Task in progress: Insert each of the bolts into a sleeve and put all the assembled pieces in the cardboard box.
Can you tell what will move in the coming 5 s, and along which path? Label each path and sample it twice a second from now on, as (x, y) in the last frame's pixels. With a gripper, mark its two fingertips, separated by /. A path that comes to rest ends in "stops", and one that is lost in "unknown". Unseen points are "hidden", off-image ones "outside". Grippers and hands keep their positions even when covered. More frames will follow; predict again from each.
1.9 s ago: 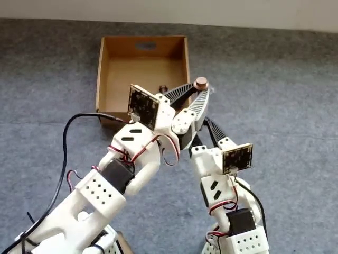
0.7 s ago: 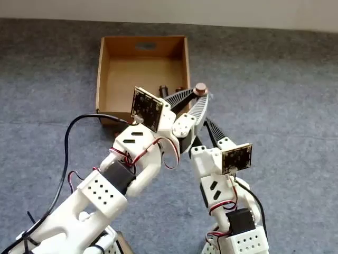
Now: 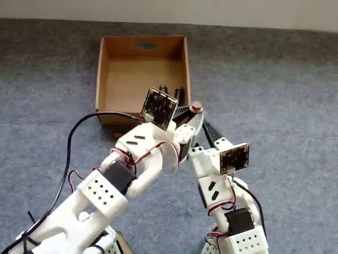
copper bolt: (196, 114) (195, 115) (195, 119) (195, 120) (195, 107) (196, 73) (161, 71) (153, 83) (156, 93) hidden (158, 99)
black sleeve: hidden (195, 121) (195, 122) (195, 122) (195, 109) (196, 75) (160, 69) (151, 81) hidden hidden (157, 97)
left gripper: (191, 108)/(202, 112) (184, 107)/(202, 114) (184, 114)/(202, 122) (153, 106)/(163, 108) (109, 123)/(114, 123) (101, 146)/(106, 147) (100, 154)/(105, 154) stops
right gripper: (187, 121)/(202, 119) (187, 121)/(202, 119) (187, 120)/(202, 118) (187, 120)/(202, 118) (187, 107)/(203, 104) (187, 75)/(205, 71) (154, 70)/(167, 68) (147, 82)/(158, 80) (150, 92)/(161, 89) (151, 95)/(164, 92) (162, 86)/(176, 83)

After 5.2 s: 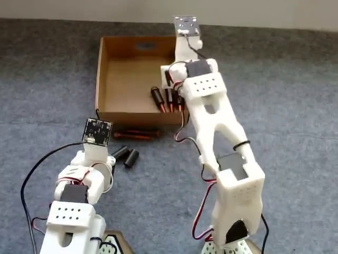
black sleeve: (132, 158) (132, 158) (132, 158) hidden hidden hidden (178, 169) hidden hidden hidden (203, 149)
left gripper: (100, 155)/(106, 155) (93, 154)/(98, 154) (85, 153)/(90, 153) (77, 153)/(83, 152) (70, 153)/(75, 152) (62, 153)/(67, 151) (62, 153)/(67, 151) (63, 153)/(69, 151) (63, 153)/(69, 151) (66, 151)/(71, 150) (91, 140)/(98, 141)
right gripper: (170, 79)/(184, 77) (157, 109)/(170, 105) (144, 139)/(156, 133) (137, 150)/(149, 144) (130, 155)/(143, 149) (124, 160)/(137, 155) (171, 167)/(183, 162) (187, 173)/(199, 168) (189, 174)/(200, 169) (195, 164)/(208, 160) (196, 151)/(209, 149)

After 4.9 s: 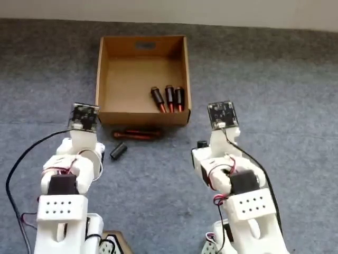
black sleeve: (203, 148) (202, 157) (202, 157) (202, 157) (202, 157) (202, 157) (202, 157) (202, 157) (203, 156) stops
left gripper: (87, 141)/(93, 141) (106, 137)/(117, 141) (114, 132)/(125, 140) (117, 131)/(125, 139) (118, 131)/(123, 138) (118, 130)/(121, 138) (118, 133)/(120, 141) (119, 133)/(121, 141) (125, 138)/(130, 143) (130, 144)/(140, 145) (131, 143)/(142, 144)
right gripper: (196, 150)/(210, 148) (194, 158)/(209, 156) (194, 158)/(209, 156) (194, 158)/(209, 156) (194, 158)/(209, 156) (194, 158)/(209, 156) (194, 158)/(209, 156) (194, 158)/(209, 156) (196, 158)/(210, 156) stops

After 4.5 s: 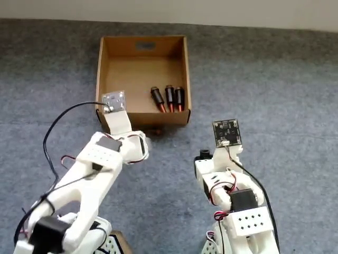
copper bolt: hidden hidden hidden hidden (132, 152) hidden hidden (135, 170) (134, 170) (135, 158) (142, 130)
black sleeve: (205, 156) (205, 156) (205, 156) (205, 156) (205, 156) (205, 156) (205, 156) (205, 156) (205, 157) (202, 149) (196, 127)
left gripper: (130, 144)/(140, 145) (131, 143)/(142, 144) (131, 142)/(143, 143) (131, 141)/(143, 141) (129, 142)/(139, 142) (131, 154)/(139, 155) (132, 159)/(143, 162) (131, 157)/(144, 159) (131, 156)/(141, 158) (133, 146)/(143, 149) (137, 124)/(148, 126)
right gripper: (197, 158)/(212, 156) (197, 158)/(212, 156) (197, 158)/(212, 156) (197, 158)/(212, 156) (197, 158)/(212, 156) (197, 158)/(212, 156) (197, 158)/(212, 156) (197, 158)/(212, 156) (197, 158)/(212, 156) (194, 150)/(209, 148) (188, 127)/(203, 124)

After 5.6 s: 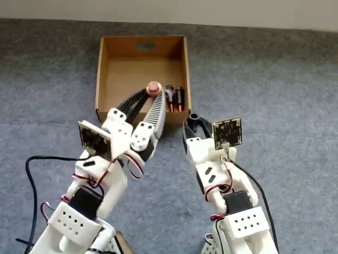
copper bolt: (154, 99) (173, 96) (182, 97) (191, 98) (198, 102) (196, 114) (195, 119) (194, 122) (198, 114) (202, 89) (173, 66)
black sleeve: (193, 122) (196, 122) hidden hidden hidden hidden hidden hidden (198, 116) (202, 90) (173, 66)
left gripper: (147, 91)/(162, 92) (167, 86)/(182, 88) (177, 88)/(191, 90) (186, 89)/(200, 92) (194, 93)/(207, 97) (190, 107)/(202, 112) (185, 106)/(203, 114) (166, 103)/(185, 114) (116, 123)/(123, 124) (101, 149)/(107, 150) (101, 152)/(108, 153)
right gripper: (185, 121)/(201, 118) (188, 120)/(204, 117) (188, 120)/(204, 118) (188, 120)/(204, 119) (188, 121)/(204, 119) (187, 123)/(202, 121) (186, 123)/(202, 120) (186, 123)/(202, 120) (190, 113)/(208, 111) (193, 87)/(213, 85) (165, 66)/(181, 63)

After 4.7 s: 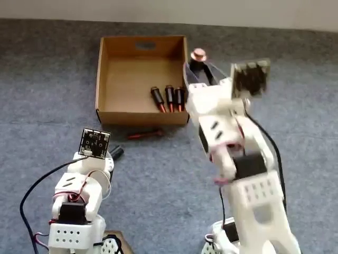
copper bolt: (196, 65) (157, 67) (148, 79) (146, 88) (150, 89) (150, 93) (150, 96) (153, 98) stops
black sleeve: (196, 66) (157, 66) (147, 77) (146, 85) (149, 86) (149, 91) hidden (153, 96) stops
left gripper: (101, 151)/(108, 152) (101, 152)/(108, 153) (103, 152)/(109, 153) (104, 152)/(110, 153) (104, 152)/(110, 153) (104, 152)/(110, 153) (104, 152)/(110, 153) (104, 152)/(110, 153) (104, 152)/(110, 153) (104, 152)/(110, 153) (66, 156)/(73, 156)
right gripper: (186, 65)/(206, 62) (150, 67)/(164, 64) (141, 79)/(153, 76) (140, 88)/(151, 84) (143, 88)/(155, 85) (144, 93)/(155, 89) (143, 95)/(156, 92) (151, 92)/(164, 89) (166, 80)/(180, 77) (174, 107)/(188, 105) (137, 145)/(149, 138)

